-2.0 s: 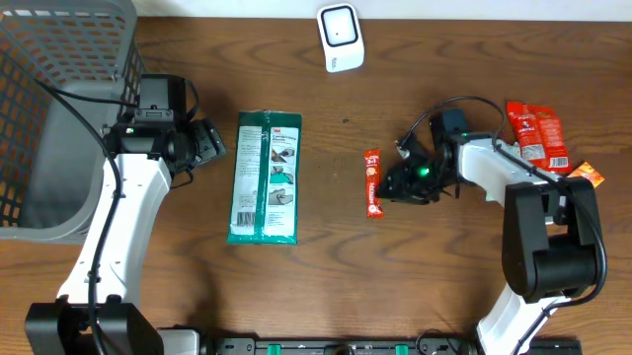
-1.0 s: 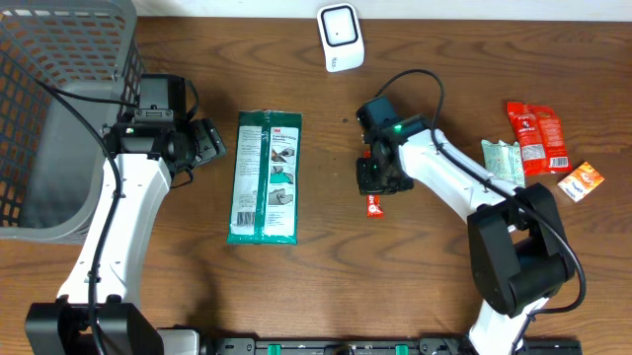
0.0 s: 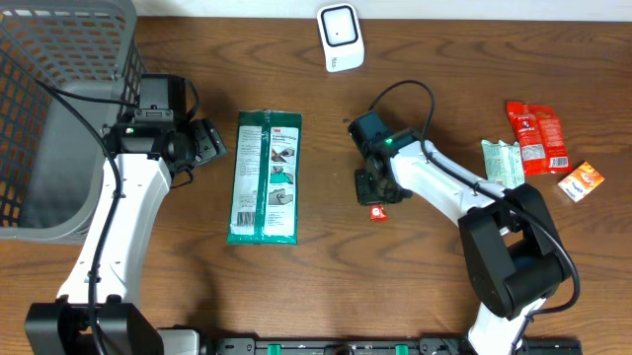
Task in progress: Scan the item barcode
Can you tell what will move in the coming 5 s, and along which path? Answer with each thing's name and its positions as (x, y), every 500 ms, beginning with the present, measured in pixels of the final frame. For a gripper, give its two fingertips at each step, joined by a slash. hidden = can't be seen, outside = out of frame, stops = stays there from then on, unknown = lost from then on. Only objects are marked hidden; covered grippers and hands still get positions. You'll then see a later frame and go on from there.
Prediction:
red stick sachet: (375, 186) (375, 186) (379, 189) (380, 191) (381, 192) (382, 190) (383, 188) (384, 189) (386, 186) (389, 143) (382, 81)
robot's right gripper: (375, 197)/(377, 197) (375, 201)/(375, 201) (383, 209)/(384, 209) (382, 218)/(385, 218) (385, 216)/(387, 216) (390, 210)/(394, 209) (375, 195)/(403, 190) (381, 208)/(395, 206) (388, 208)/(388, 208) (386, 166)/(386, 166) (407, 83)/(407, 83)

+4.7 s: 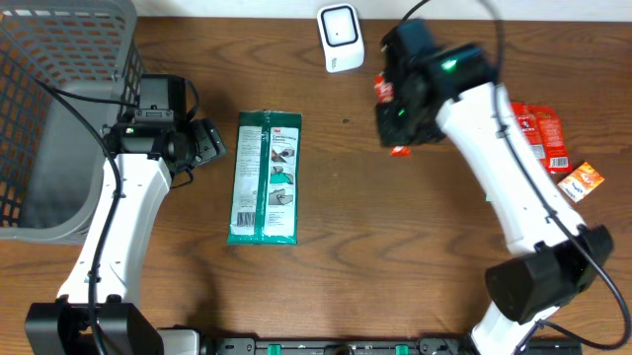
red stick sachet: (391, 115) (376, 58) (357, 33) (344, 37) (349, 33) (345, 33) (371, 35) hidden hidden hidden hidden
robot's right gripper: (398, 134)/(398, 134) (386, 70)/(386, 70) (357, 45)/(357, 45) (346, 60)/(346, 60) (348, 56)/(348, 56) (342, 50)/(342, 50) (367, 68)/(367, 68) (431, 84)/(431, 84) (481, 174)/(481, 174) (521, 175)/(521, 175) (504, 175)/(529, 174)

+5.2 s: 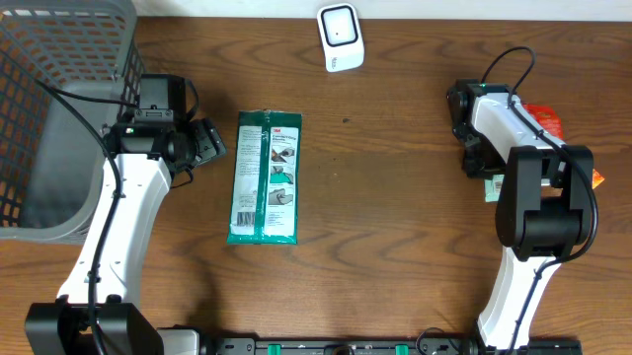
green and white 3M packet: (266, 177) (266, 177) (266, 177) (266, 177) (266, 177) (270, 178) (289, 183) (308, 188) (320, 191) (318, 191) (319, 185)
robot's left gripper: (175, 161)/(213, 143) (175, 161)/(213, 143) (175, 160)/(213, 142) (206, 169)/(220, 163) (226, 174)/(228, 173) (232, 181)/(234, 181) (249, 187)/(253, 187) (280, 194)/(285, 194) (286, 196)/(292, 196) (286, 197)/(291, 197) (233, 168)/(252, 165)
robot's right gripper: (493, 177)/(521, 176) (446, 153)/(478, 155) (356, 172)/(394, 168) (343, 176)/(380, 170) (343, 176)/(380, 170) (343, 175)/(380, 170) (339, 182)/(373, 187) (323, 200)/(346, 204) (318, 209)/(327, 209) (322, 207)/(322, 207) (322, 193)/(322, 193)

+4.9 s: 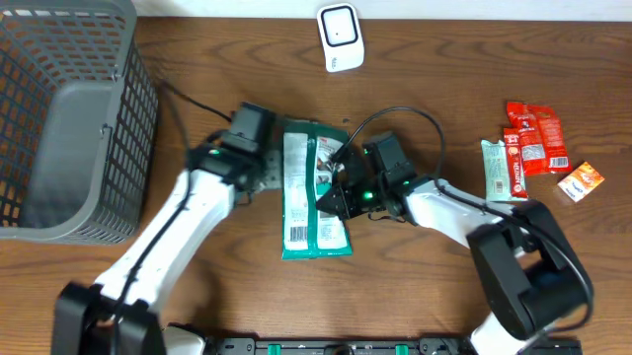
green and white 3M packet: (315, 189) (333, 169) (352, 149) (345, 101) (312, 41) (307, 8) (305, 7) (301, 13) (310, 13) (342, 29) (447, 107)
robot's left gripper: (251, 171)/(266, 170) (196, 170)/(229, 159) (179, 185)/(216, 169) stops
robot's right gripper: (318, 203)/(318, 203) (365, 194)/(365, 194) (369, 176)/(369, 176) (374, 110)/(374, 110) (333, 55)/(333, 55) outside (317, 15)/(317, 15) (320, 36)/(320, 36) (314, 38)/(314, 38) (341, 10)/(341, 10) (453, 121)/(453, 121)

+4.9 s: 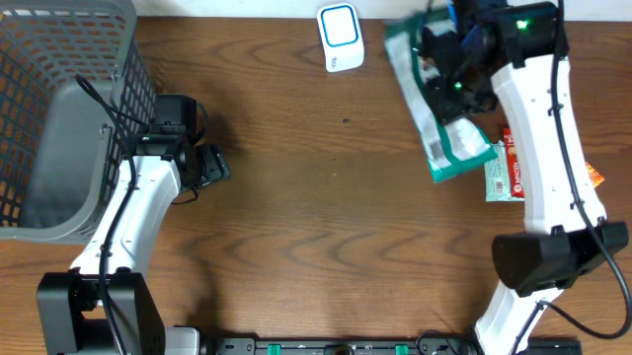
green and white 3M packet: (440, 97) (475, 151) (460, 155) stops
robot's right gripper: (438, 109)/(438, 109) (471, 160)/(478, 159) (460, 164)/(506, 159) (460, 164)/(506, 159) (460, 164)/(506, 159) (460, 164)/(506, 159) (460, 164)/(506, 159) (492, 127)/(551, 121) (548, 154)/outside (573, 242)/outside (518, 229)/(599, 232)

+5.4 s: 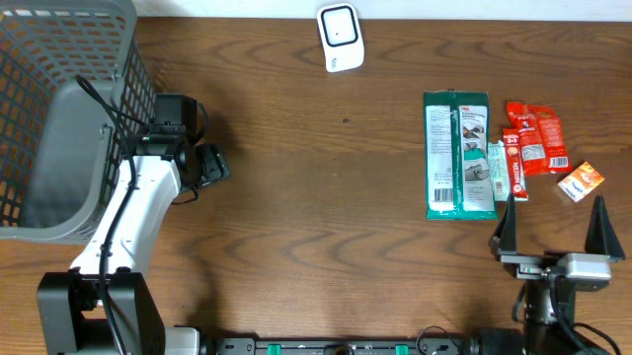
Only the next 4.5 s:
robot's left gripper: (179, 185)/(217, 170) (179, 185)/(217, 170) (179, 185)/(217, 170) (179, 185)/(217, 170) (179, 185)/(217, 170) (179, 185)/(217, 170) (179, 185)/(217, 170) (146, 166)/(196, 142) (128, 207)/(183, 182) (133, 251)/(186, 230)
robot's right gripper: (513, 192)/(593, 194) (487, 187)/(550, 188) (466, 198)/(518, 203) (456, 202)/(510, 200) stops

